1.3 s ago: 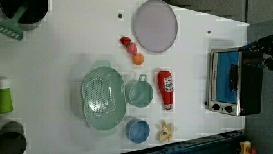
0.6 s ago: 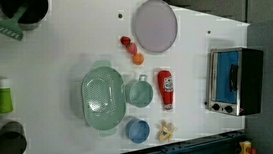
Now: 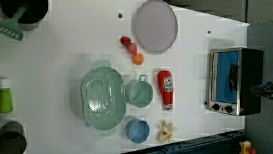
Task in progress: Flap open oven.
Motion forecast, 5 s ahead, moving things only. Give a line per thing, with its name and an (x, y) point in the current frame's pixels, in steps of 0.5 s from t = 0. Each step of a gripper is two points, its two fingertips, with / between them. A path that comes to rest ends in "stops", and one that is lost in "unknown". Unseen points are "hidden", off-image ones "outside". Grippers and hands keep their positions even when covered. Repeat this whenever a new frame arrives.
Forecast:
oven door with blue window: (226, 77) (226, 77) (226, 77) (226, 77) (226, 77) (226, 77) (226, 77) (221, 77) (214, 77) (207, 76) (204, 76)
robot gripper: (251, 88)/(253, 92) (258, 85)/(259, 88) (262, 81)/(263, 83) (252, 80)/(254, 82) (243, 80)/(246, 81) (234, 80)/(237, 80) (233, 79)/(236, 80) (224, 77)/(227, 78) (209, 74)/(212, 75) (194, 78)/(197, 78) (189, 77)/(192, 78)

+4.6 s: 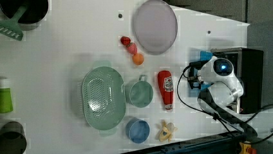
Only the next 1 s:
robot gripper: (189, 79)/(193, 80) (188, 76)/(192, 77) (189, 69)/(191, 72)

